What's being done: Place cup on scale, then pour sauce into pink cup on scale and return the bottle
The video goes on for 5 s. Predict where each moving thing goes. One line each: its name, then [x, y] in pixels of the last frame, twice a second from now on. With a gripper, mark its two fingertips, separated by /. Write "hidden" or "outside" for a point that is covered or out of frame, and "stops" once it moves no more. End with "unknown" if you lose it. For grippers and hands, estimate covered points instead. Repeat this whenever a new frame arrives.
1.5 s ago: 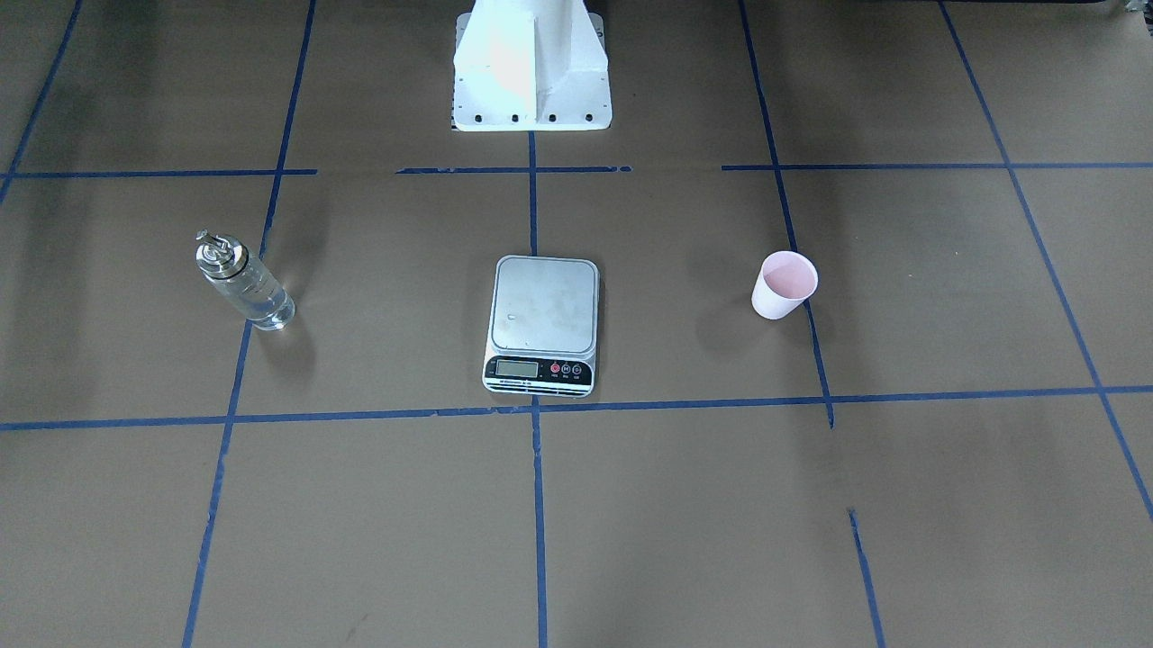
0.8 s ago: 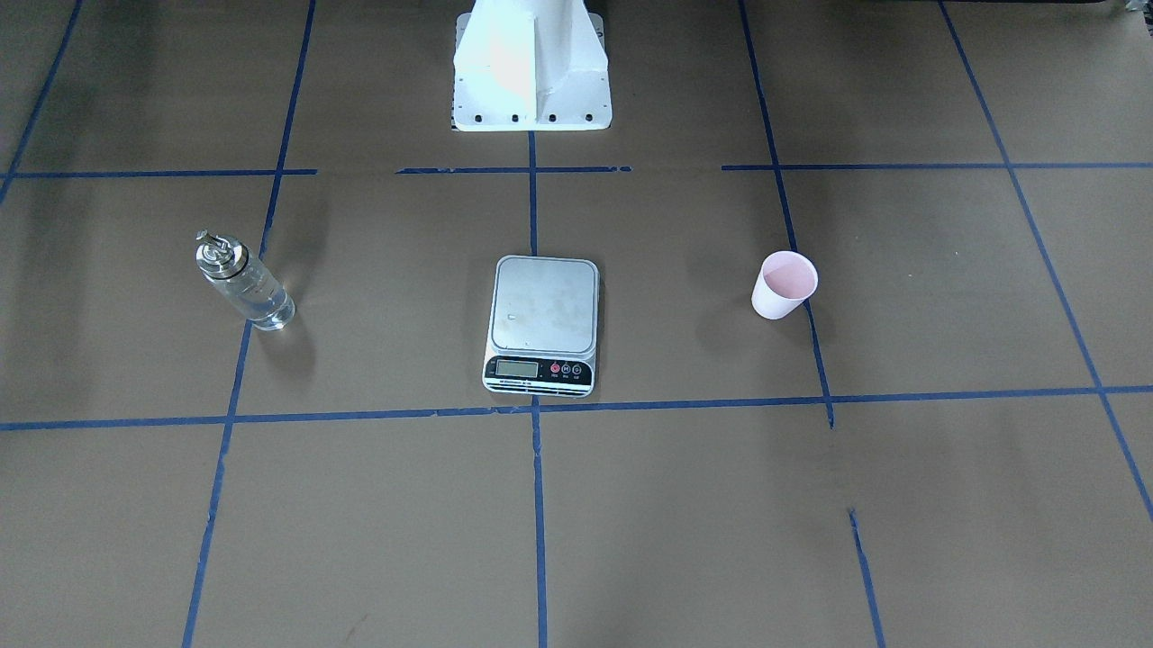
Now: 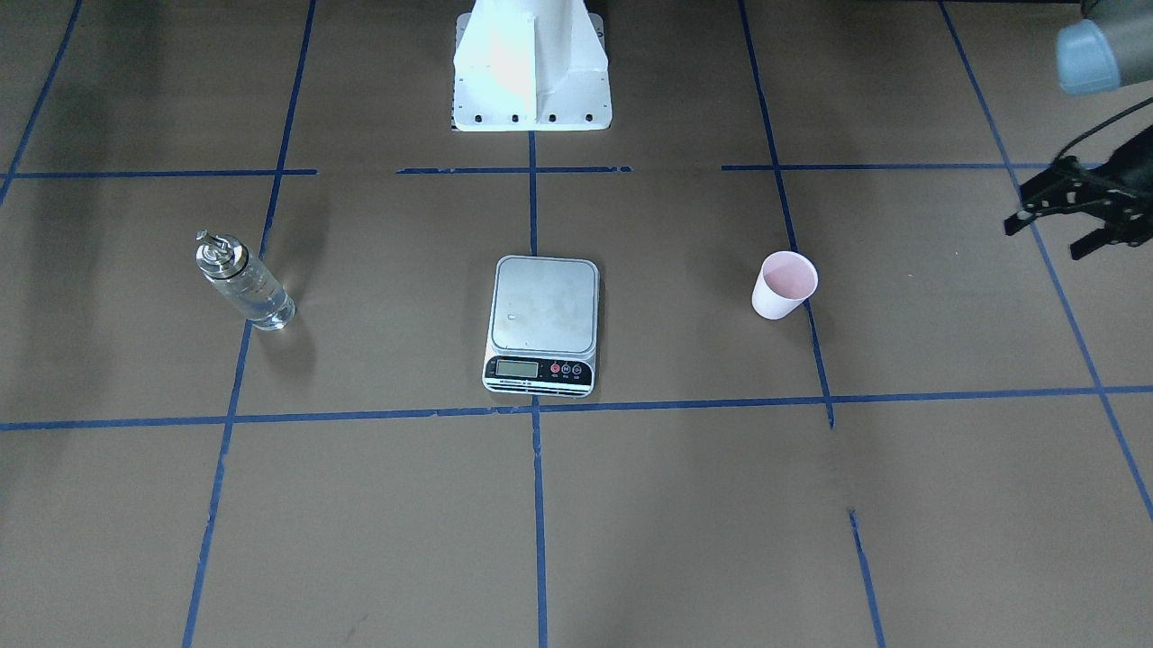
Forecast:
pink cup: [784, 284] [784, 284] [784, 284] [784, 284] [761, 281] [703, 271] [645, 262] [599, 260] [580, 273] [561, 286] [548, 295]
robot's left gripper: [1068, 255]/[1006, 231] [872, 247]/[815, 227] [848, 269]/[791, 254] [845, 287]/[791, 273] [830, 293]/[790, 284] [802, 286]/[800, 285] [724, 263]/[722, 263] [615, 258]/[613, 257] [574, 278]/[572, 278] [574, 285]/[571, 285] [587, 273]/[549, 270]
robot's right gripper: outside outside outside outside outside outside outside [12, 299]/outside [24, 301]/outside [25, 302]/outside [61, 294]/outside

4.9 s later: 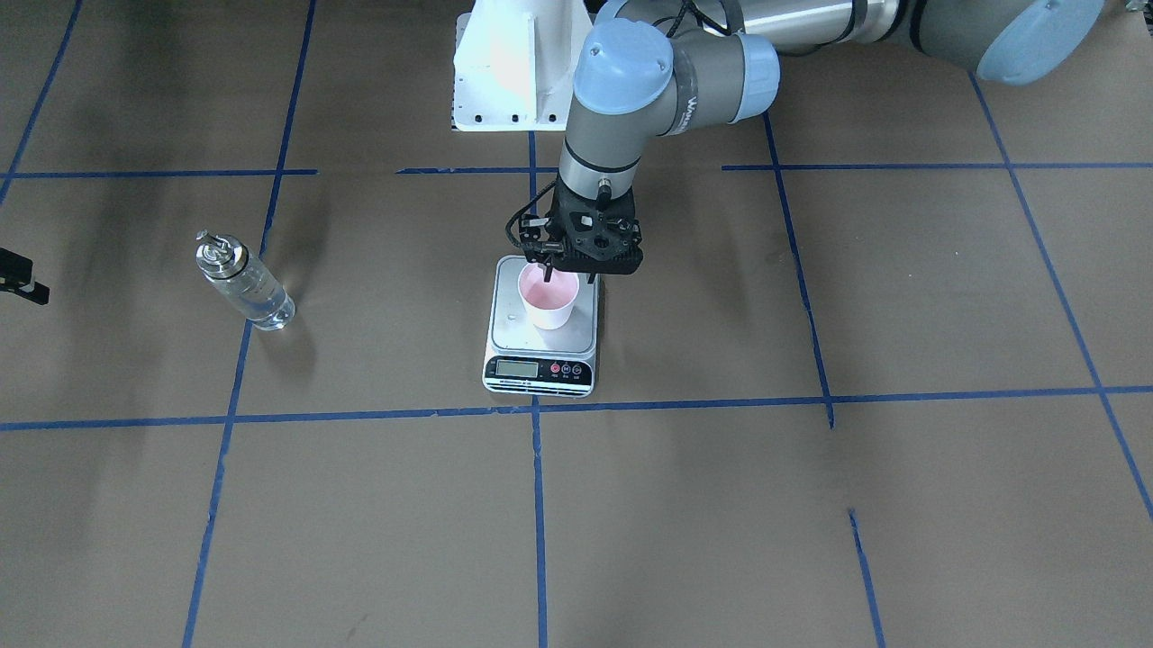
robot's left gripper: [578, 278]/[556, 277] [620, 268]/[567, 262] [649, 268]/[591, 261] [683, 240]/[625, 229] [691, 230]/[634, 219] [692, 229]/[635, 217] [693, 229]/[636, 217] [692, 228]/[636, 217] [693, 229]/[637, 218] [692, 224]/[635, 211] [693, 219]/[636, 206]
robot's right gripper: [44, 298]/outside [103, 270]/[37, 292] [199, 235]/[139, 255] [265, 226]/[206, 241] [288, 228]/[227, 237] [276, 246]/[213, 252] [279, 265]/[216, 268] [283, 277]/[220, 280] [284, 281]/[222, 284] [289, 290]/[228, 292] [285, 299]/[224, 304]

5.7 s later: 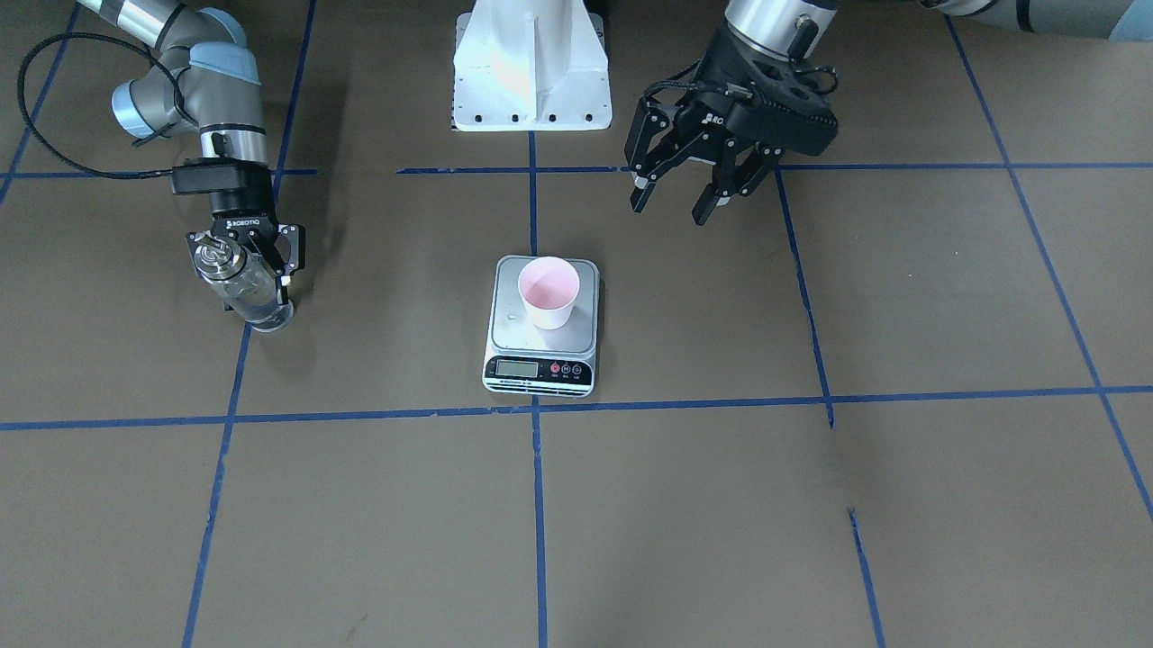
clear glass bottle with metal spout: [245, 284] [295, 290] [345, 295] [395, 300] [412, 287] [418, 282] [422, 282] [427, 285] [422, 289] [431, 296] [441, 302]
robot's left gripper: [694, 219]/[637, 206] [697, 218]/[640, 206] [735, 217]/[679, 203] [765, 231]/[709, 219] [786, 236]/[729, 224] [791, 235]/[733, 222] stops
robot's right gripper: [282, 306]/[235, 311] [301, 318]/[250, 323] [356, 334]/[304, 335] [414, 329]/[363, 327] [425, 313]/[376, 311] [414, 310]/[371, 307] [415, 302]/[382, 298] [414, 306]/[387, 301] [409, 312]/[385, 306] [405, 316]/[388, 309] [418, 325]/[407, 319]

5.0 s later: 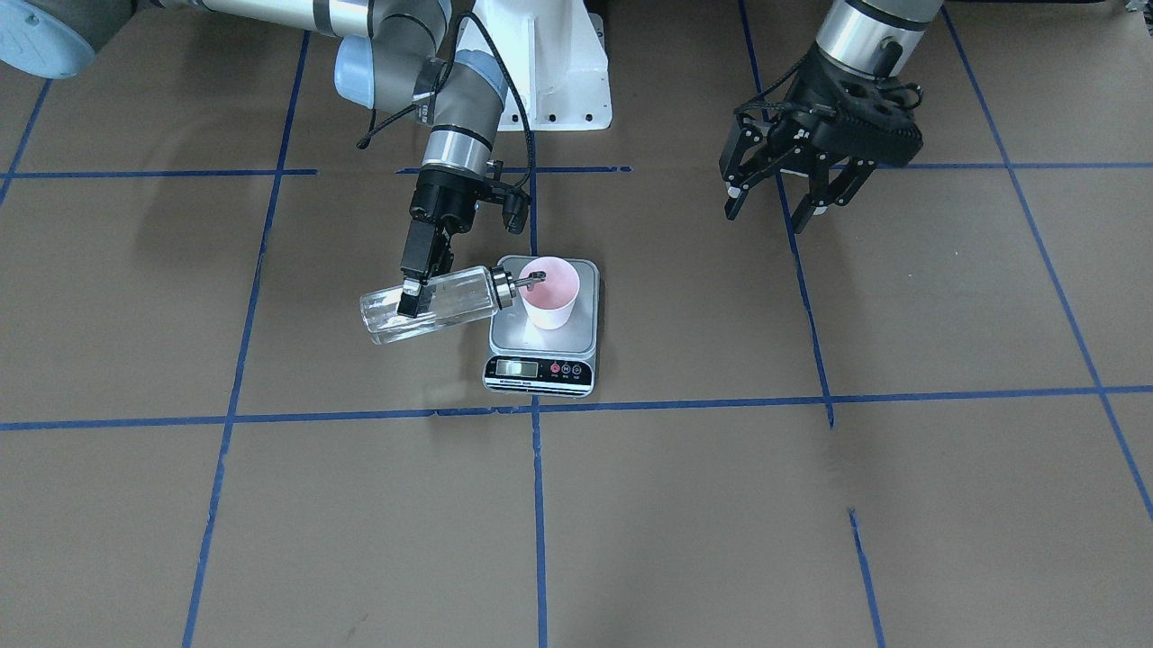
clear glass bottle with metal spout: [441, 302] [439, 302] [436, 301] [428, 292] [417, 281] [405, 270] [393, 261] [387, 258] [381, 256] [321, 267] [271, 278]
robot's right gripper: [417, 325]/[407, 319] [412, 326]/[408, 318] [408, 325]/[407, 315] [400, 319]/[403, 307] [385, 308]/[388, 294] [377, 296]/[377, 281] [371, 290]/[355, 276] [390, 289]/[351, 278] [410, 286]/[357, 288] [360, 294]/[312, 295] [306, 308]/[259, 305]

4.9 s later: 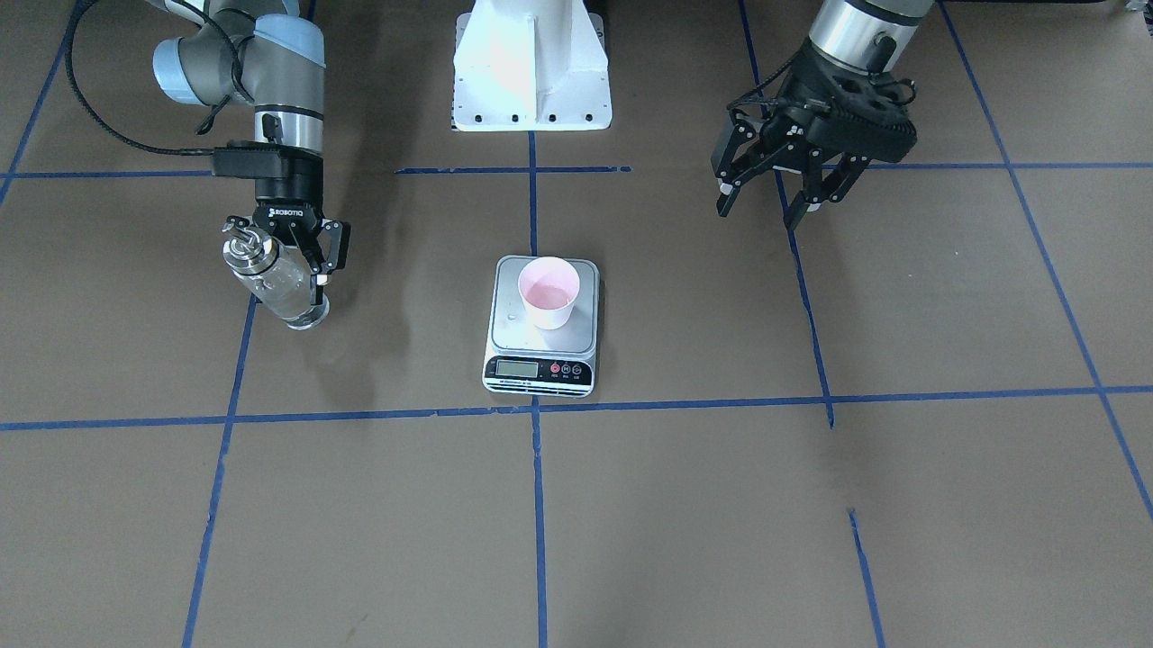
clear glass bottle with metal spout: [276, 275] [259, 283] [242, 292] [237, 290] [235, 285] [234, 281] [237, 278] stops
robot's right gripper: [317, 305]/[269, 303] [289, 319]/[243, 314] [274, 326]/[229, 320] [271, 323]/[226, 317] [269, 317]/[225, 310] [269, 312]/[225, 306] [272, 309]/[228, 303] [281, 304]/[225, 297] [294, 284]/[232, 279] [291, 242]/[228, 241] [246, 223]/[184, 223]

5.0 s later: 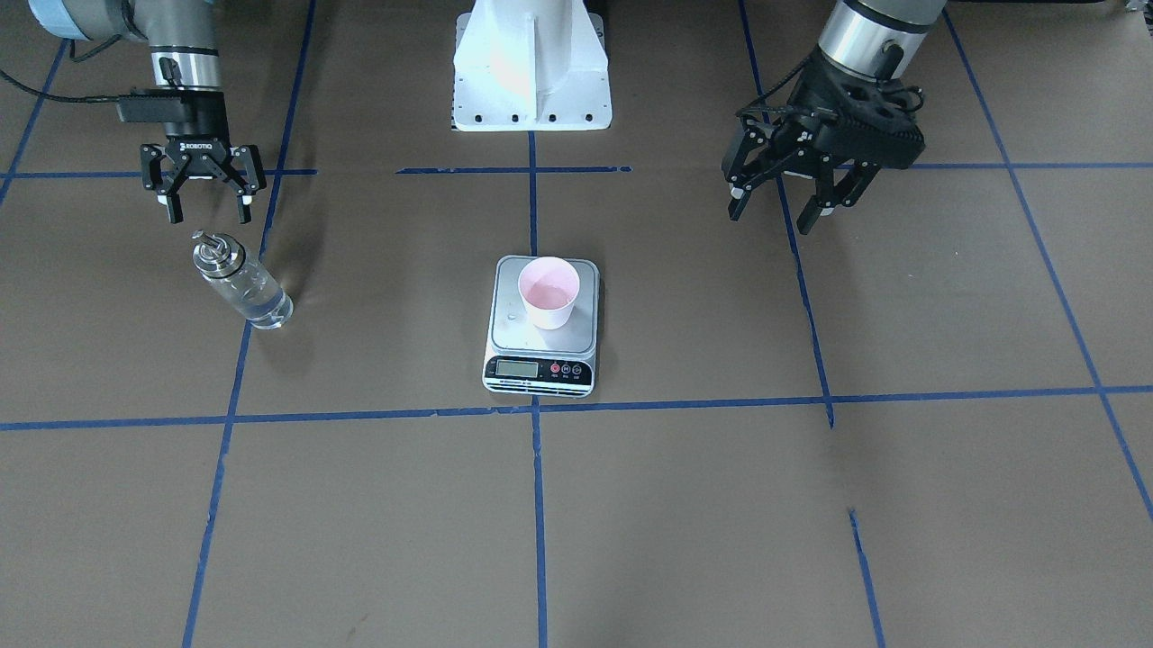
robot's left gripper: [797, 229]/[734, 215] [883, 253]/[816, 239] [1033, 294]/[961, 276] outside/[1071, 280] outside/[1092, 260] outside/[1087, 238] outside/[1088, 237] outside/[1103, 242] outside outside outside
robot's right gripper: [246, 224]/[183, 223] [193, 246]/[127, 248] [49, 288]/outside outside outside outside outside outside outside outside outside

